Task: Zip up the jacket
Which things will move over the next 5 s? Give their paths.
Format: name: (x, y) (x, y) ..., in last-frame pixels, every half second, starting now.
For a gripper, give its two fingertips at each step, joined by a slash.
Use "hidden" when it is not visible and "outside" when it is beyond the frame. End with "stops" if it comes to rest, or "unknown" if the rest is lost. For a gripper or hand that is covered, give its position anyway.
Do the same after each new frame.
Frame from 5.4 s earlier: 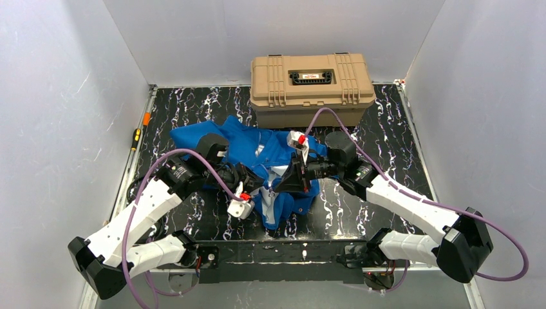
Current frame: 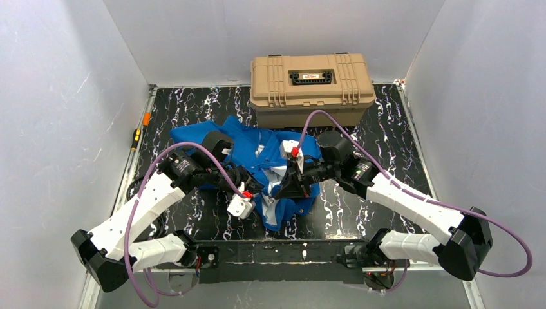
blue jacket with white lining: (253, 165) (253, 167) (252, 168) (251, 170) (251, 172) (250, 174) stops
left gripper: (264, 187)/(260, 191) (265, 185)/(262, 189) (267, 183)/(264, 187) (269, 181)/(265, 185) (270, 178)/(267, 183) (272, 176)/(269, 181) (274, 174)/(270, 179) (275, 172)/(272, 177) (276, 170)/(274, 175) stops
right gripper: (274, 195)/(276, 197) (275, 191)/(277, 194) (276, 187)/(278, 190) (278, 184)/(279, 186) (279, 180)/(280, 183) (280, 177)/(281, 179) (282, 173)/(283, 176) (283, 170)/(284, 172) stops

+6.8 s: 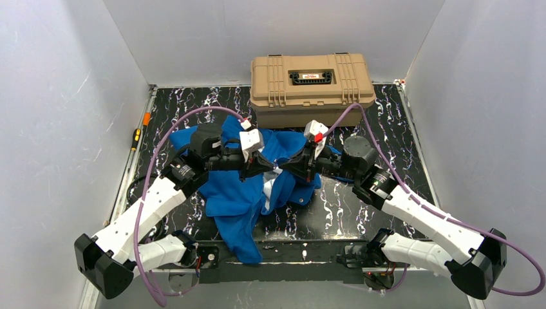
blue jacket with white lining: (249, 178) (249, 178) (249, 178) (251, 177) (252, 176) (254, 172) stops
left gripper: (275, 166)/(274, 168) (274, 168)/(273, 172) (264, 173)/(267, 189) (244, 194)/(249, 209) (232, 220)/(232, 235) (239, 203)/(239, 214) (247, 185)/(248, 193) (254, 168)/(255, 173) (255, 166)/(256, 172) (267, 197)/(264, 203) (277, 195)/(274, 200)
right gripper: (280, 166)/(281, 168) (279, 169)/(280, 171) (282, 172)/(282, 174) (288, 175)/(289, 177) (293, 180)/(294, 183) (294, 180)/(296, 183) (295, 181)/(297, 183) (296, 181)/(298, 184) (298, 181)/(300, 184) (301, 185)/(303, 187) (301, 188)/(303, 190)

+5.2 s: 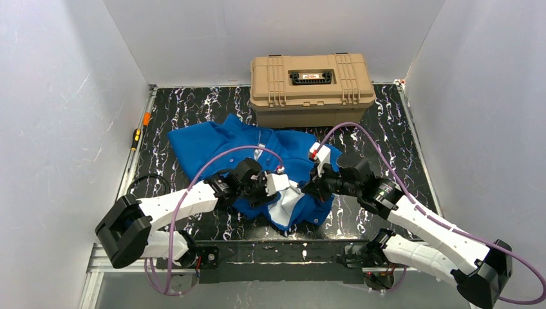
left gripper: (281, 194)/(278, 199) (282, 188)/(278, 198) (281, 188)/(276, 199) (276, 191)/(272, 199) (261, 164)/(259, 170) (248, 132)/(249, 137) (274, 161)/(273, 166) stops
right gripper: (301, 189)/(303, 191) (301, 189)/(302, 191) (300, 189)/(302, 191) (300, 188)/(301, 191) (291, 175)/(293, 177) (280, 159)/(281, 161) (276, 163)/(277, 166) stops

